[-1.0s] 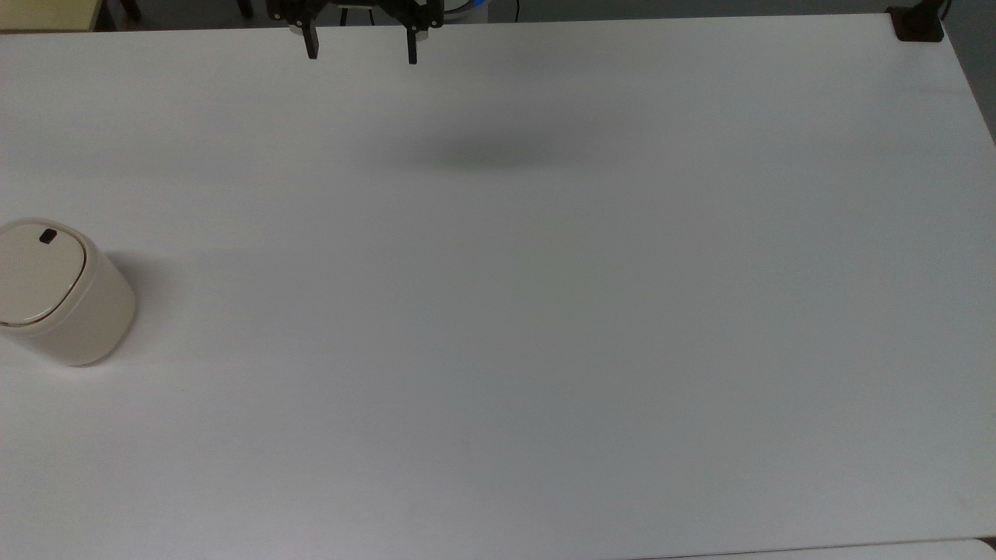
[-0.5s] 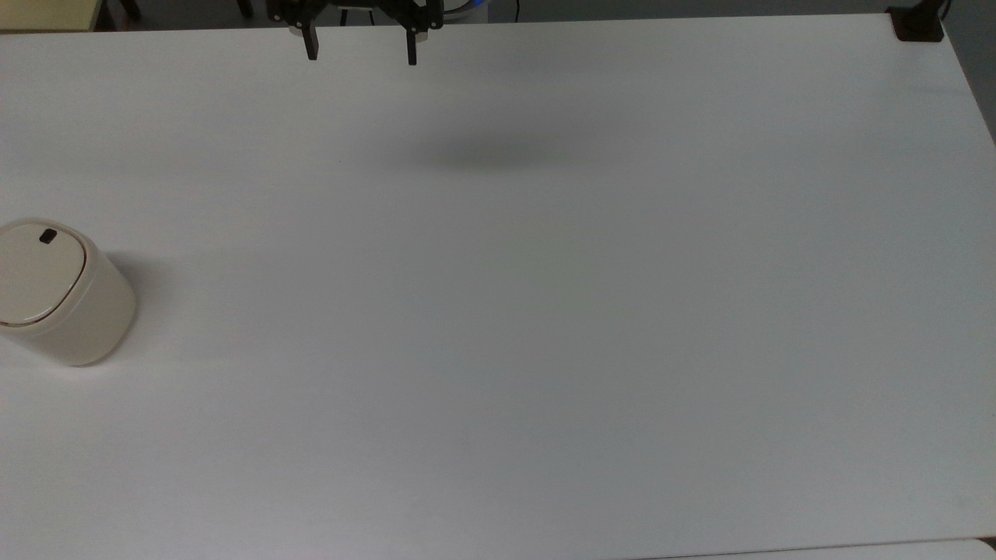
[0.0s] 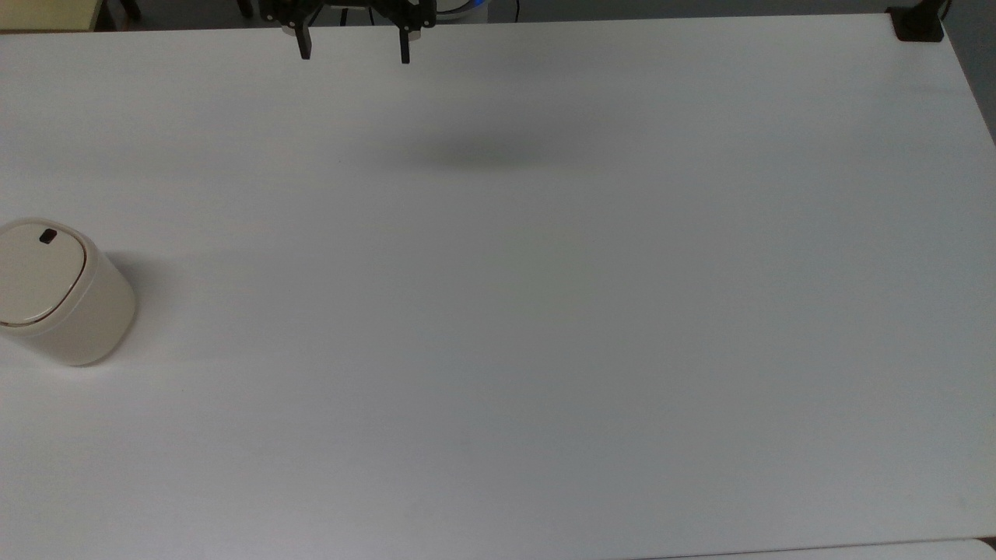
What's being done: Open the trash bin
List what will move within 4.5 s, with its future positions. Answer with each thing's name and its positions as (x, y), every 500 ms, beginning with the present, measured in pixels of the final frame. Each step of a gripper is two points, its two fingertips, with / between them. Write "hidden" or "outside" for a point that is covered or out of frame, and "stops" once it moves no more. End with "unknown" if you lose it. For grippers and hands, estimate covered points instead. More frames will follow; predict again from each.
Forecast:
white trash bin lid: (31, 274) (31, 274) (31, 274) (31, 274) (31, 274) (31, 274) (22, 284) (0, 304) stops
gripper: (311, 56)/(400, 61) (248, 52)/(339, 50) (133, 100)/(185, 107) (63, 207)/(64, 207) (33, 221)/(33, 221) (34, 250)/(34, 250) (32, 249)/(33, 249) (63, 194)/(63, 194) (281, 110)/(289, 113) (349, 75)/(429, 91)

